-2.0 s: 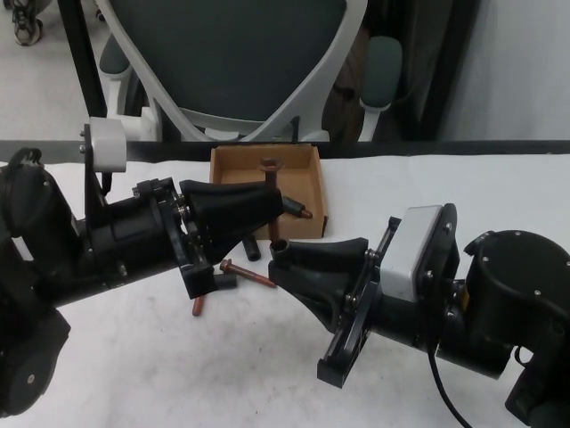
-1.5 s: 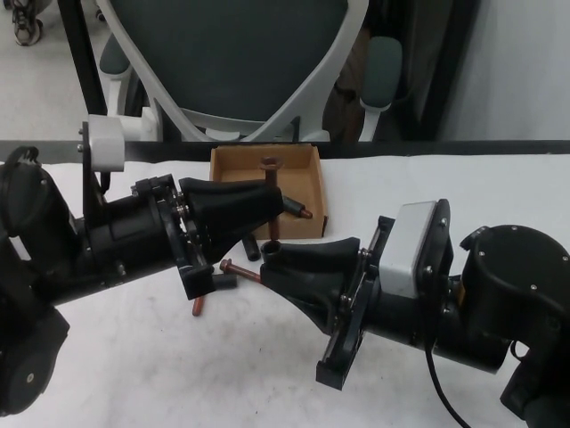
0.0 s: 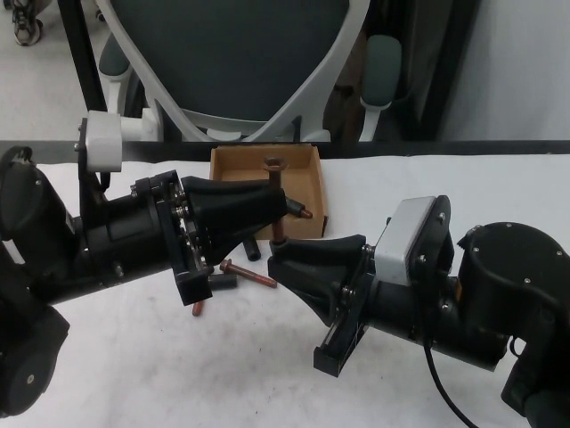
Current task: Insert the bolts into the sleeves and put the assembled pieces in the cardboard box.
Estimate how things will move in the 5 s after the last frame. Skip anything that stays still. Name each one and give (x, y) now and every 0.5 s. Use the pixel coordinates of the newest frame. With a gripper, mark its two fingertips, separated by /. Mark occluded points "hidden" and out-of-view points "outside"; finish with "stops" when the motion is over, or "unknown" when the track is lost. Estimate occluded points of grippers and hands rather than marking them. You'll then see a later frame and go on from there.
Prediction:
rusty flange bolt: (277, 202) (277, 204) (277, 206) (276, 217) (284, 225) (296, 229) (304, 228) (302, 203) (299, 177) (289, 168) (286, 175)
black sleeve: (281, 252) (280, 249) (279, 245) (278, 240) (285, 235) (296, 229) (303, 219) (299, 194) (295, 168) (284, 160) (282, 167)
left gripper: (285, 202)/(273, 188) (285, 205)/(274, 189) (286, 208)/(274, 191) (288, 212)/(272, 191) (269, 218)/(251, 196) (236, 225)/(215, 206) (209, 233)/(185, 216) (210, 233)/(188, 217) (212, 233)/(190, 219) (211, 230)/(188, 218) (217, 245)/(191, 238)
right gripper: (269, 267)/(288, 245) (267, 263)/(286, 240) (265, 259)/(285, 235) (266, 253)/(286, 230) (273, 246)/(291, 226) (284, 239)/(299, 221) (289, 228)/(303, 213) (287, 202)/(300, 187) (284, 176)/(298, 160) (275, 166)/(289, 152) (273, 173)/(287, 159)

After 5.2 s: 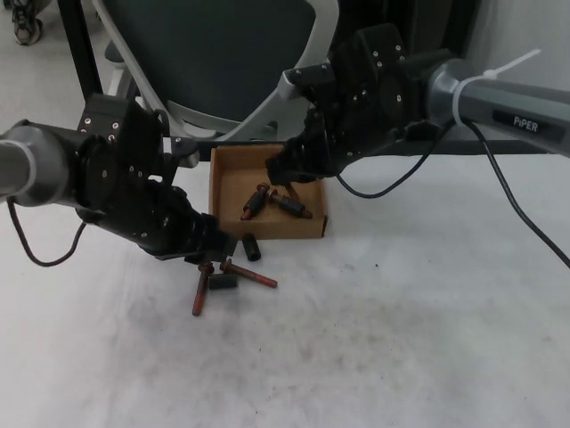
rusty flange bolt: (285, 178) (292, 185) (293, 187) (295, 190) (296, 191) (296, 191) (265, 211) (265, 213) stops
black sleeve: (281, 170) (287, 177) (288, 178) (289, 181) (289, 182) (289, 182) (270, 213) (268, 214) stops
rusty flange bolt: (202, 287) (202, 287) (202, 287) (202, 287) (202, 287) (202, 287) (202, 285) (190, 273) (177, 260) (165, 247) (138, 240)
left gripper: (219, 251)/(191, 246) (219, 251)/(191, 246) (218, 266)/(190, 262) (213, 269)/(183, 267) (213, 272)/(183, 270) (215, 290)/(184, 285) (211, 286)/(192, 284) (198, 276)/(180, 271) (185, 265)/(168, 259) (172, 255)/(156, 246) (149, 245)/(131, 234)
right gripper: (272, 176)/(286, 162) (278, 182)/(292, 169) (279, 184)/(293, 170) (280, 186)/(294, 173) (281, 187)/(295, 174) (281, 187)/(295, 174) (278, 191)/(297, 167) (275, 215)/(290, 186) (273, 239)/(283, 205) (270, 263)/(275, 224) (247, 275)/(234, 245)

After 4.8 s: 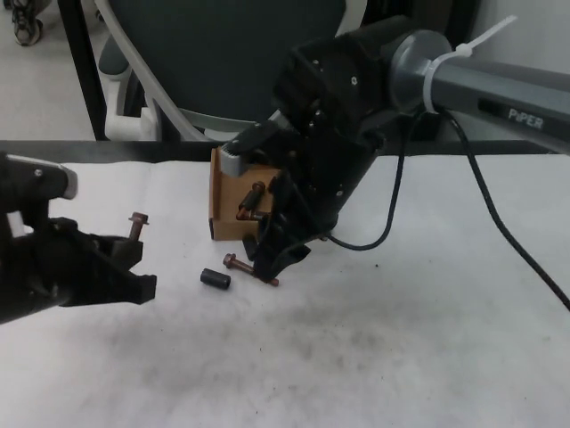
rusty flange bolt: (132, 243) (147, 235) (105, 191) (40, 173) (50, 165) (55, 164) (65, 162) (105, 168) (228, 194) (253, 191) (273, 204)
black sleeve: (216, 279) (216, 279) (216, 279) (215, 279) (214, 279) hidden hidden (236, 266) (293, 285) (337, 347) (320, 346)
left gripper: (140, 252)/(124, 243) (162, 234)/(142, 220) (112, 193)/(96, 186) (50, 175)/(35, 167) (61, 167)/(45, 158) (65, 166)/(50, 157) (74, 166)/(60, 156) (114, 172)/(100, 160) (236, 196)/(223, 181) (263, 196)/(249, 180) (283, 208)/(268, 193)
right gripper: (263, 275)/(249, 243) (223, 276)/(212, 248) (223, 280)/(213, 256) (213, 281)/(204, 252) (212, 289)/(203, 267) (211, 286)/(204, 267) (214, 280)/(211, 262) (230, 274)/(233, 256) (284, 298)/(297, 275) (325, 365)/(344, 338) (308, 365)/(328, 337)

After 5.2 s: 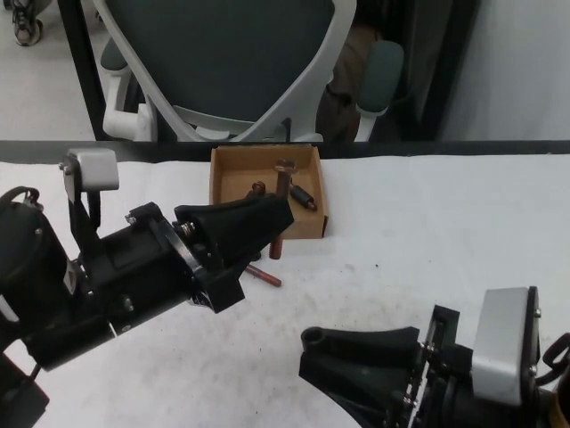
rusty flange bolt: (281, 209) (292, 217) (302, 225) (312, 233) (321, 237) (326, 240) (326, 240) (325, 240) (324, 235) (316, 224) (286, 218)
black sleeve: (313, 345) (307, 328) (300, 311) (294, 294) (292, 301) (296, 310) (307, 311) (309, 299) (309, 292) (311, 283) (313, 272)
left gripper: (291, 212)/(275, 199) (300, 222)/(286, 207) (310, 231)/(297, 214) (319, 241)/(307, 222) (329, 247)/(317, 226) (335, 251)/(322, 230) (335, 252)/(322, 230) (334, 251)/(322, 229) (334, 246)/(321, 225) (326, 233)/(311, 215) (296, 224)/(280, 208)
right gripper: (301, 366)/(322, 336) (294, 346)/(315, 317) (287, 326)/(308, 299) (281, 306)/(302, 280) (278, 313)/(300, 287) (283, 324)/(304, 297) (294, 328)/(315, 301) (296, 317)/(317, 289) (296, 309)/(318, 280) (298, 300)/(320, 271) (300, 291)/(320, 261)

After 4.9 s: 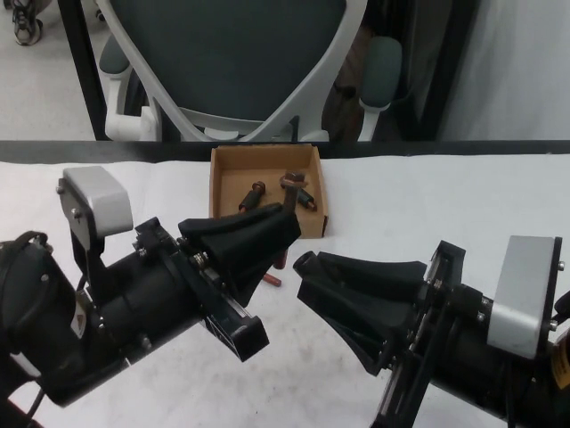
rusty flange bolt: (288, 219) (279, 211) (249, 201) (227, 191) (211, 183) (217, 186) (222, 188) stops
black sleeve: (313, 272) (313, 273) (309, 278) (303, 286) (294, 289) (266, 279) (243, 270) (244, 270) (248, 268) (251, 261) (253, 255)
left gripper: (297, 226)/(281, 210) (289, 217)/(272, 200) (261, 206)/(242, 191) (240, 197)/(221, 183) (224, 190)/(204, 177) (230, 192)/(210, 179) (234, 194)/(215, 180) stops
right gripper: (300, 291)/(321, 260) (299, 291)/(320, 261) (295, 298)/(315, 266) (290, 306)/(309, 273) (280, 310)/(299, 277) (253, 299)/(271, 266) (231, 290)/(249, 257) (232, 290)/(251, 257) (237, 287)/(255, 254) (239, 280)/(259, 248) (240, 273)/(260, 242)

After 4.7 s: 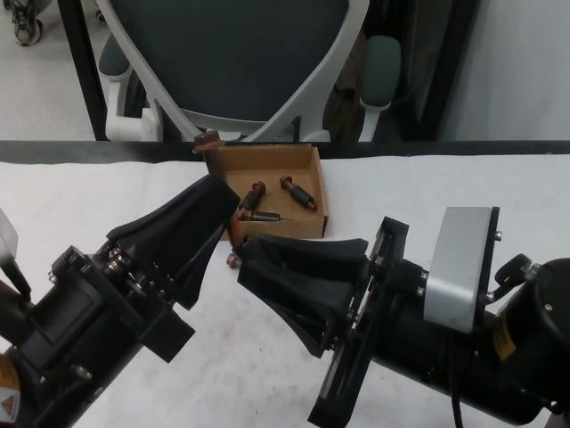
rusty flange bolt: (223, 188) (226, 188) (229, 187) (233, 185) (240, 194) (272, 215) (307, 221) (326, 216) (332, 171) (318, 157) (298, 168)
black sleeve: (253, 256) (253, 254) (254, 252) (259, 243) (266, 235) (278, 220) (294, 205) (309, 198) (315, 154) (304, 142) (287, 154)
left gripper: (236, 195)/(216, 180) (239, 195)/(218, 180) (242, 194)/(221, 179) (246, 193)/(224, 178) (257, 205)/(231, 187) (281, 227)/(253, 196) (261, 233)/(226, 202) (261, 238)/(220, 213) (264, 245)/(222, 229) (265, 248)/(230, 237) (271, 250)/(242, 240)
right gripper: (240, 274)/(260, 243) (240, 272)/(261, 241) (240, 269)/(262, 238) (244, 261)/(267, 230) (247, 252)/(272, 219) (259, 236)/(284, 204) (274, 219)/(299, 190) (292, 211)/(314, 188) (300, 167)/(319, 146) (291, 152)/(307, 134) (274, 161)/(290, 145)

